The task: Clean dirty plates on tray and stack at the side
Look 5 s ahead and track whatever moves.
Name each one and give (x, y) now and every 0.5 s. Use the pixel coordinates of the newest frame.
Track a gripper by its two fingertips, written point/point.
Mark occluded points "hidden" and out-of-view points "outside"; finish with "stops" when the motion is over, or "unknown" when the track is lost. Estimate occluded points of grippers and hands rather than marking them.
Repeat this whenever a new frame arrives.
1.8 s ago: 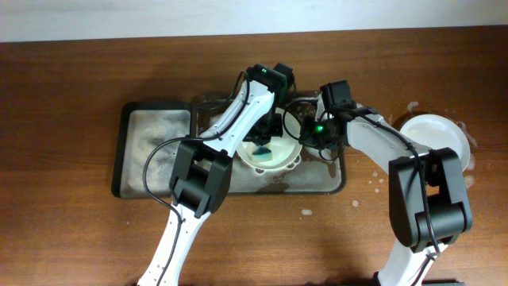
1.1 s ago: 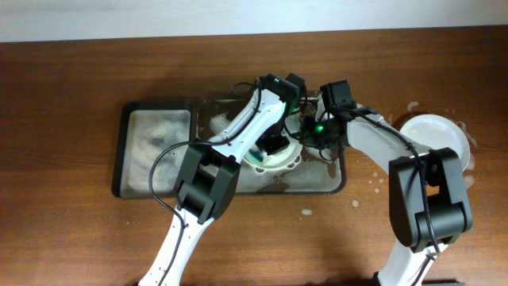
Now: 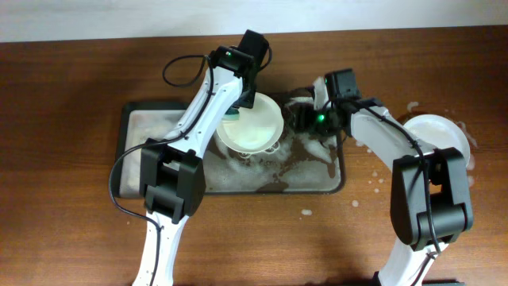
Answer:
white plate: (251, 122) (248, 122) (261, 131) (267, 134) (266, 134) (265, 134) (265, 134) (269, 131) (287, 112) (306, 94) (312, 98)
green and yellow sponge: (231, 114) (223, 114) (250, 129) (259, 133) (243, 129) (227, 124) (236, 130) (242, 133) (233, 128) (224, 123) (222, 122)
robot's left gripper: (230, 99)/(230, 99) (223, 102)/(223, 102) (253, 110)/(253, 110) (266, 121)/(266, 121) (243, 113)/(243, 113) (225, 111)/(225, 111) (257, 132)/(257, 132) (242, 124)/(242, 124) (224, 109)/(224, 109) stops
robot's right gripper: (289, 123)/(307, 125) (278, 123)/(286, 124) (300, 140)/(300, 140) (300, 140)/(300, 140) (296, 138)/(296, 138) (298, 140)/(299, 140) (299, 140)/(299, 140) (299, 140)/(299, 140) (299, 140)/(299, 140) (342, 102)/(342, 102) (339, 103)/(340, 103)

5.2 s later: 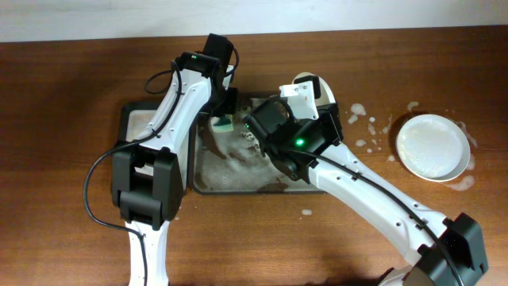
white plate: (313, 102) (321, 105) (322, 103) (332, 101) (380, 106) (425, 117) (440, 142) (433, 145) stops
green and yellow sponge: (222, 122) (165, 123) (169, 143) stops
robot's left gripper: (223, 111)/(223, 111) (157, 113)/(157, 113) (147, 107)/(183, 106) (173, 99)/(210, 98) stops
robot's right gripper: (336, 107)/(336, 107) (347, 107)/(347, 107) (353, 100)/(353, 100) (345, 107)/(345, 107) (349, 110)/(349, 110) (482, 140)/(482, 140) (467, 155)/(474, 162) (422, 111)/(443, 115) (406, 168)/(460, 168) (355, 164)/(402, 148) (342, 180)/(383, 167)

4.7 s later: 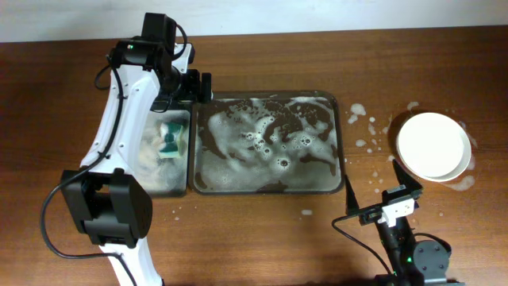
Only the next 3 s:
robot's left gripper: (174, 97)/(211, 96) (174, 97)/(211, 96) (167, 90)/(205, 91) (122, 159)/(168, 161) (129, 181)/(172, 181) stops
robot's right gripper: (347, 175)/(391, 161) (342, 181)/(383, 167) stops

